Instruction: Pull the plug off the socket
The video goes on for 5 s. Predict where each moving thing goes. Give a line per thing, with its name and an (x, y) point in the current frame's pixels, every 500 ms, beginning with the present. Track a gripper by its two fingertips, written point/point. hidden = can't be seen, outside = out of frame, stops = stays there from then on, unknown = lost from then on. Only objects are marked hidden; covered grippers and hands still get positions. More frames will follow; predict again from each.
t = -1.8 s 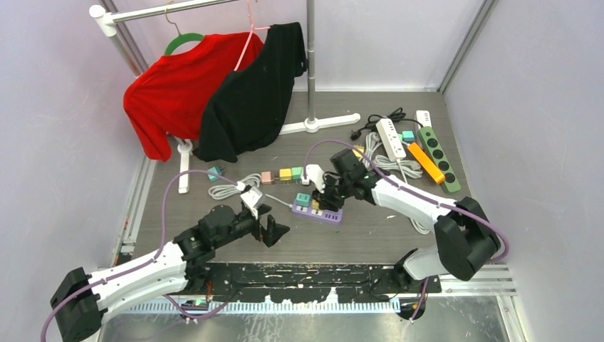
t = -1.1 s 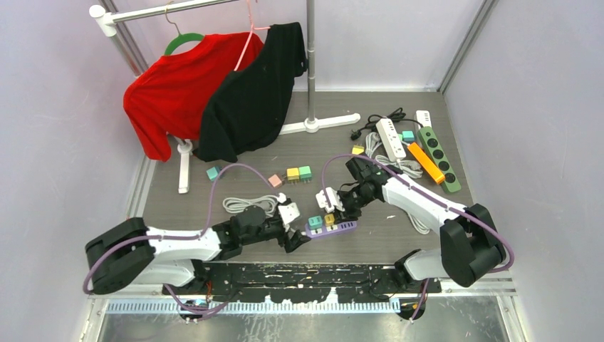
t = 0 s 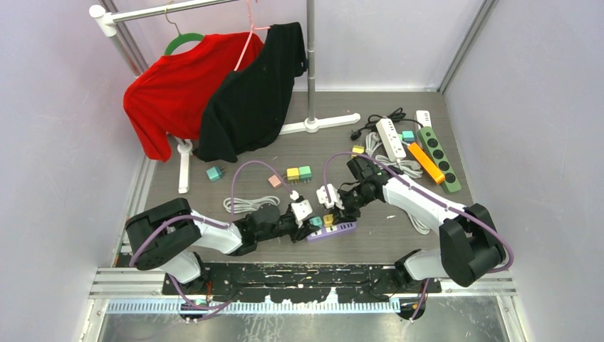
yellow plug: (328, 220) (327, 221) (327, 222) (329, 221) (330, 220) (332, 219) (334, 218) (334, 212) (328, 204) (326, 206) (317, 204)
robot's left gripper: (316, 219)/(319, 226) (314, 220)/(317, 226) (314, 220)/(317, 227) (314, 221)/(317, 228) (314, 219)/(317, 226) (315, 221)/(318, 228) (316, 221)/(319, 227) (307, 211)/(318, 231) (301, 209)/(316, 226) (309, 208)/(322, 217) (322, 211)/(330, 216)
robot's right gripper: (333, 223)/(330, 215) (331, 222)/(329, 214) (329, 225)/(327, 217) (333, 227)/(329, 218) (334, 223)/(331, 214) (332, 223)/(329, 215) (335, 225)/(332, 216) (336, 213)/(335, 206) (330, 206)/(331, 202) stops

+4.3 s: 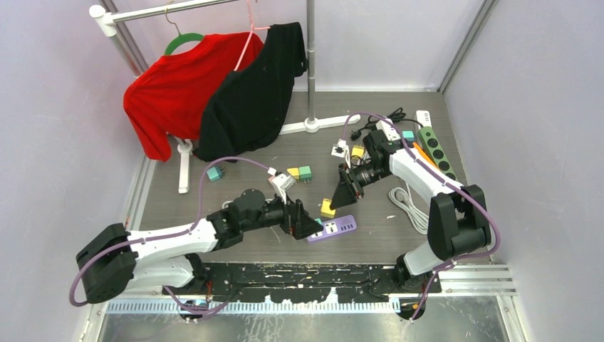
yellow plug: (328, 207) (320, 205) (312, 203) (303, 201) (262, 190) (250, 184) (255, 183) stops
robot's left gripper: (308, 213)/(322, 225) (318, 211)/(327, 217) (330, 215)/(331, 216) (302, 206)/(305, 208) (253, 193)/(258, 191) (249, 193)/(253, 189) (251, 190)/(257, 184) (243, 196)/(259, 178) (246, 196)/(261, 182) (262, 197)/(266, 203) (277, 220)/(286, 235)
robot's right gripper: (330, 207)/(331, 203) (331, 209)/(331, 205) (331, 209)/(331, 205) (334, 214)/(332, 202) (335, 215)/(333, 202) (335, 216)/(333, 203) (335, 216)/(334, 203) (336, 216)/(334, 202) (339, 211)/(339, 197) (344, 214)/(342, 189) (328, 234)/(320, 207)

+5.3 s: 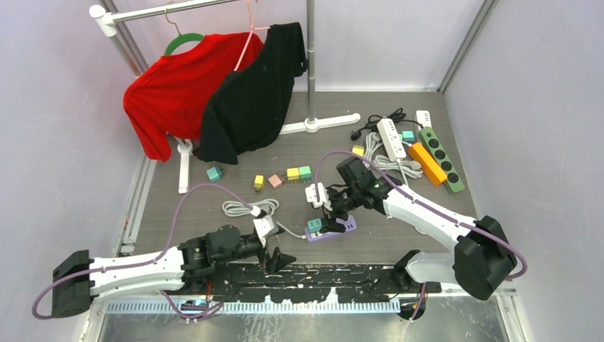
teal plug: (315, 225) (314, 225) (316, 226) (319, 226) (320, 227) (321, 227) (323, 228) (321, 230) (323, 229) (327, 216) (326, 210)
robot's left gripper: (285, 230)/(296, 256) (290, 223)/(302, 250) (303, 221)/(313, 247) (309, 223)/(319, 245) (314, 230)/(319, 242) (315, 230)/(320, 242) (315, 230)/(320, 242) (315, 230)/(320, 242) (316, 231)/(321, 244) (311, 222)/(323, 242) (306, 216)/(320, 236)
robot's right gripper: (320, 231)/(315, 209) (316, 231)/(313, 218) (317, 228)/(315, 220) (320, 229)/(318, 221) (321, 230)/(318, 222) (323, 232)/(320, 224) (324, 230)/(321, 223) (322, 229)/(319, 221) (324, 232)/(321, 224) (329, 219)/(328, 212) (327, 210)/(327, 205)

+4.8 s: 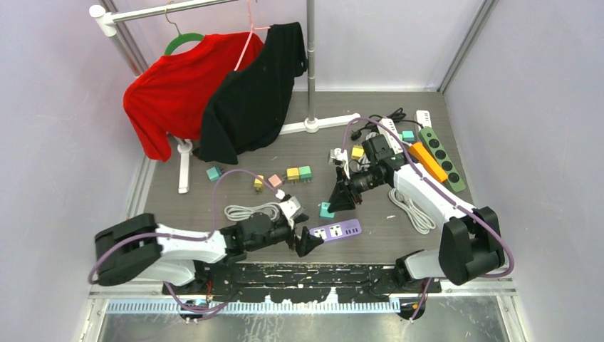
teal plug: (327, 210) (325, 211) (325, 212) (325, 213) (295, 203) (262, 194) (250, 193) (242, 192) stops
robot's left gripper: (309, 218)/(323, 239) (302, 214)/(315, 224) (311, 216)/(322, 222) (323, 219)/(326, 221) (309, 215)/(312, 217) (262, 202)/(266, 200) (241, 204)/(245, 200) (237, 203)/(246, 191) (227, 200)/(237, 187) (223, 217)/(236, 202) (239, 215)/(256, 205)
robot's right gripper: (328, 210)/(328, 204) (327, 211)/(326, 206) (325, 211)/(325, 206) (326, 211)/(325, 206) (325, 213)/(325, 200) (326, 213)/(326, 199) (326, 213)/(326, 199) (326, 213)/(327, 199) (327, 214)/(327, 199) (328, 215)/(328, 199) (340, 238)/(334, 213)

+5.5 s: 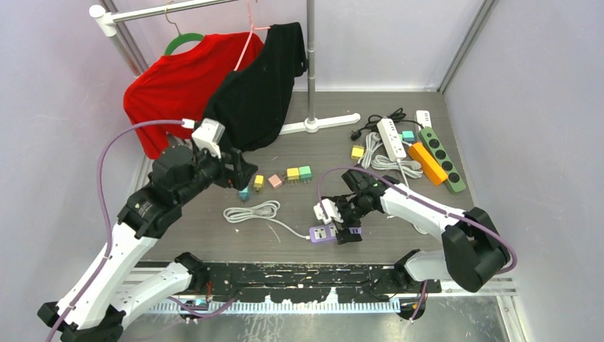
purple power strip: (335, 231) (335, 232) (350, 216) (375, 199) (396, 177) (406, 167) (412, 161) (416, 157) stops
coiled grey power cord: (252, 212) (253, 213) (264, 209) (289, 195) (320, 174) (335, 162) (344, 153) (350, 146) stops
green plug: (305, 173) (305, 173) (305, 173) (305, 171) (308, 169) (314, 164) (322, 159) (327, 156) stops
robot's left gripper: (234, 158)/(258, 167) (221, 177)/(245, 190) (210, 174)/(237, 186) (210, 174)/(236, 186) (209, 174)/(236, 186) (209, 174)/(236, 187) (210, 174)/(236, 186) (215, 168)/(243, 181) (246, 139)/(261, 136) (251, 133)/(266, 123) (249, 139)/(266, 141)
robot's right gripper: (338, 243)/(328, 217) (335, 241)/(328, 226) (347, 225)/(342, 209) (371, 204)/(373, 188) (390, 182)/(398, 168) (401, 156)/(414, 147) (407, 152)/(421, 149) (406, 137)/(433, 136) (384, 143)/(406, 140) stops

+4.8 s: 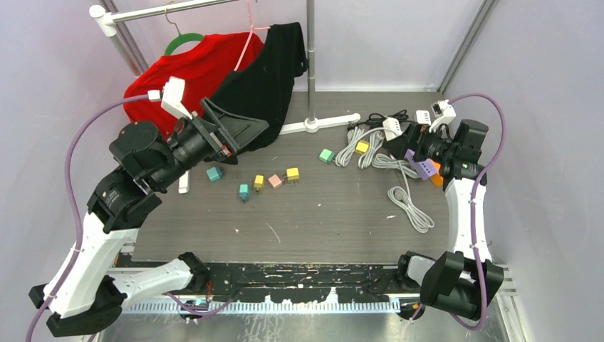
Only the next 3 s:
robot's left gripper: (252, 130)/(267, 122) (248, 164)/(270, 174) (227, 165)/(247, 178) (219, 168)/(241, 182) stops
robot's right gripper: (384, 144)/(404, 142) (406, 118)/(434, 117) (408, 101)/(436, 102) (408, 102)/(435, 104) stops

